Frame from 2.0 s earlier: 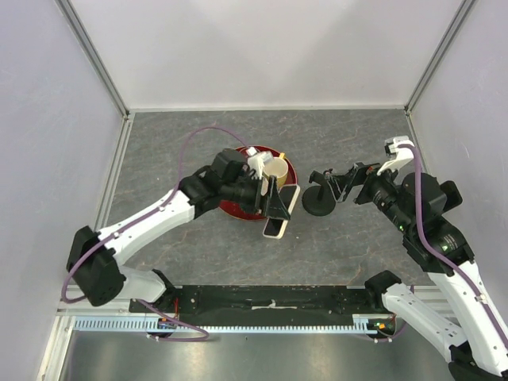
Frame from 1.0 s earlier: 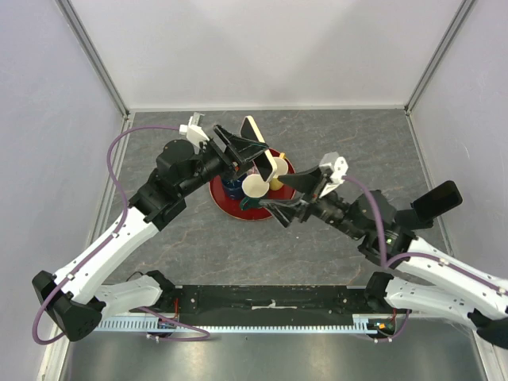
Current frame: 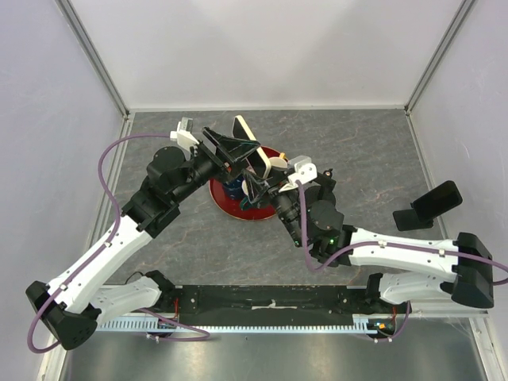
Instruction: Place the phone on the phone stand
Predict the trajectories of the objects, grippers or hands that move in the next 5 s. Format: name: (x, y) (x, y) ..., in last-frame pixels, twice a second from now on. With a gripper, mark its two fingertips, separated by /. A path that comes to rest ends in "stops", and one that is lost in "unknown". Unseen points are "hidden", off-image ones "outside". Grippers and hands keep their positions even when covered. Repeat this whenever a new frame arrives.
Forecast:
black phone in a cream case: (252, 147) (251, 144) (252, 146) (273, 139) (275, 183) (280, 218) (280, 217) (280, 214) (290, 209) (365, 190) (382, 187)
robot's left gripper: (252, 158)/(258, 143) (252, 157)/(257, 141) (254, 159)/(258, 143) (248, 177)/(254, 169) (238, 175)/(248, 195) (265, 205)/(266, 226) (270, 228)/(270, 229) (268, 224)/(268, 226) (273, 219)/(273, 221) (291, 177)/(301, 188) (306, 177)/(314, 184)
robot's right gripper: (243, 169)/(258, 162) (247, 160)/(254, 157) (251, 154)/(254, 152) (271, 147)/(273, 145) (279, 185)/(280, 182) (286, 223)/(287, 221) (283, 225)/(284, 222) (284, 214)/(287, 203) (285, 204)/(285, 201) (372, 182)/(375, 181) (387, 183)/(390, 182)

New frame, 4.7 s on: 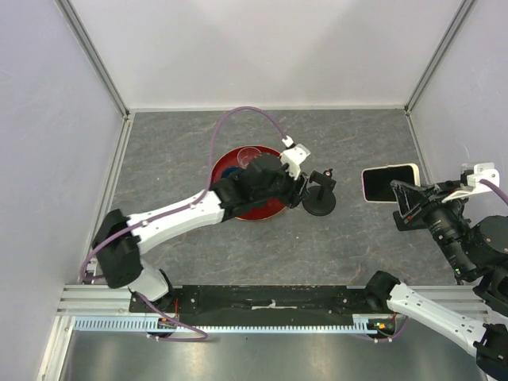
black phone in a cream case: (391, 183) (377, 189) (370, 193) (362, 192) (355, 192) (348, 197) (328, 210) (298, 213) (291, 215) (293, 215) (299, 213)
black round-base phone stand: (320, 194) (320, 194) (320, 194) (320, 194) (320, 193) (318, 195) (314, 204) (312, 218) (313, 223) stops
robot's left gripper: (298, 183)/(308, 193) (311, 172)/(318, 178) (313, 172)/(320, 177) (310, 172)/(316, 177) (308, 175)/(315, 180) (312, 175)/(312, 175) (306, 184)/(306, 184) (306, 200)/(306, 200) (306, 202)/(306, 202) stops
robot's right gripper: (393, 179)/(396, 179) (379, 185)/(382, 184) (371, 189)/(374, 188) (362, 188)/(365, 187) (356, 189)/(359, 188) (351, 192)/(354, 190) (324, 212)/(326, 210) (289, 210)/(290, 207) (291, 210)/(291, 208) (294, 212)/(294, 209) (299, 211)/(300, 208)

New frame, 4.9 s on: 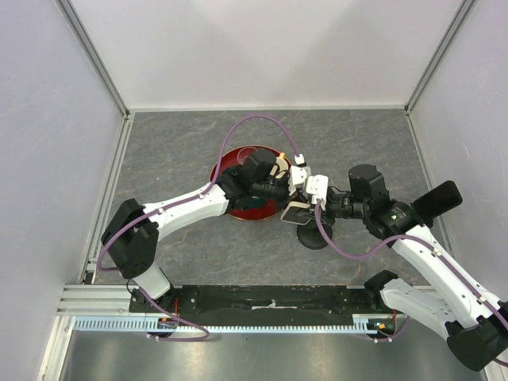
black phone in a cream case: (298, 214) (311, 210) (323, 198) (317, 201) (312, 204) (308, 206) (321, 202) (325, 204) stops
black round-base phone stand: (314, 225) (314, 216) (321, 207) (317, 210) (314, 212) (310, 214) (325, 212) stops
robot's left gripper: (308, 206)/(308, 206) (305, 195)/(305, 195) (313, 183)/(313, 183) (305, 191)/(305, 191) (303, 191)/(303, 191) (279, 194)/(293, 202) (263, 200)/(276, 208) (283, 192)/(294, 201) (313, 188)/(317, 200) (324, 188)/(320, 202) (327, 189)/(321, 199)
robot's right gripper: (299, 210)/(299, 208) (313, 205)/(315, 203) (332, 191)/(334, 191) (321, 197)/(324, 196) (319, 197)/(321, 196) (310, 203)/(312, 202) (324, 197)/(327, 196) (330, 200)/(343, 197) (335, 202)/(350, 199) stops

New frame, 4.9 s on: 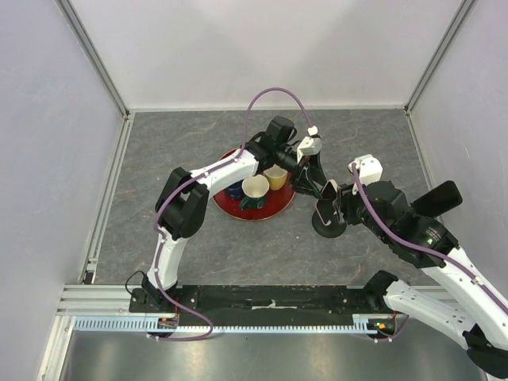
black phone in a cream case: (327, 202) (327, 206) (327, 205) (329, 208) (332, 206) (332, 206) (335, 203) (357, 184) (388, 158) (405, 150) (409, 152)
black round-base phone stand: (329, 214) (329, 214) (329, 215) (336, 220) (336, 220) (336, 220) (336, 217) (359, 206) (386, 180) (398, 170) (403, 171)
robot's left gripper: (328, 188)/(322, 198) (326, 193)/(321, 200) (325, 195)/(323, 198) (323, 198)/(323, 199) (316, 177)/(316, 186) (297, 174)/(300, 184) (291, 182)/(293, 191) (297, 190)/(299, 200) (302, 201)/(308, 217) (304, 218)/(312, 242) (302, 217)/(311, 242)
robot's right gripper: (334, 202)/(349, 197) (332, 202)/(346, 197) (331, 202)/(346, 197) (331, 200)/(352, 195) (337, 193)/(352, 191) (340, 196)/(340, 196) (344, 197)/(346, 197) (354, 177)/(356, 177) (398, 147)/(400, 147) (416, 139)/(418, 140) (419, 144)/(421, 144)

